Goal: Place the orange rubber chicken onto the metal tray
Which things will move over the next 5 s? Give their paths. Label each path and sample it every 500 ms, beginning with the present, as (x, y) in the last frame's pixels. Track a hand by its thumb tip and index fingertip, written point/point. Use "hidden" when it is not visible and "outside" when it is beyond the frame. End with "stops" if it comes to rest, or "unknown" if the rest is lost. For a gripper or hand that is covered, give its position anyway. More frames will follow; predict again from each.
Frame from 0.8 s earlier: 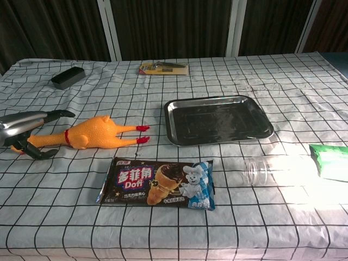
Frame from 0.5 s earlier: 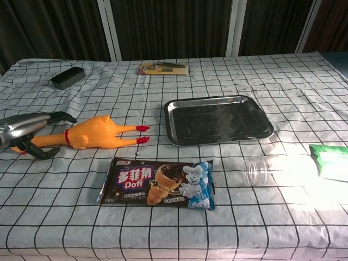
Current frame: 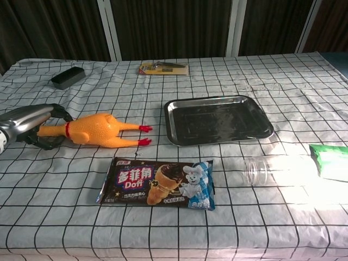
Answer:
orange rubber chicken: (88, 131) (103, 118) (123, 109) (153, 112) (154, 107) (152, 105) (150, 107) (149, 108) (149, 107) (148, 108) (150, 110)
left robot hand: (63, 139)/(72, 121) (76, 127)/(84, 108) (95, 119)/(101, 99) (123, 120)/(130, 101) (125, 116)/(131, 97) (122, 115)/(129, 96) stops
right robot hand: outside outside outside (239, 94)/(218, 45) (168, 128)/(152, 83) (162, 116)/(153, 85) (167, 124)/(153, 80) (170, 129)/(153, 78) (168, 125)/(157, 84) (167, 127)/(154, 80) (164, 131)/(149, 86)

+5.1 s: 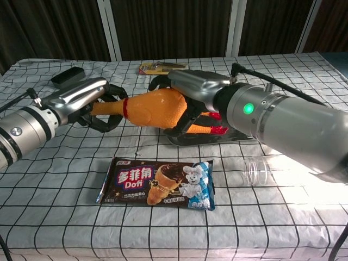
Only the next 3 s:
orange rubber chicken: (151, 110) (146, 105) (168, 97) (217, 89) (225, 102) (231, 110) (231, 110)
left robot hand: (121, 117)/(128, 98) (118, 114)/(124, 95) (101, 113)/(115, 71) (65, 110)/(78, 64) (58, 113)/(70, 69) (47, 114)/(58, 69) (35, 112)/(48, 66)
right robot hand: (164, 132)/(149, 89) (157, 122)/(149, 86) (177, 114)/(169, 79) (227, 103)/(218, 71) (242, 116)/(229, 79) (254, 118)/(238, 76) (260, 109)/(243, 64)

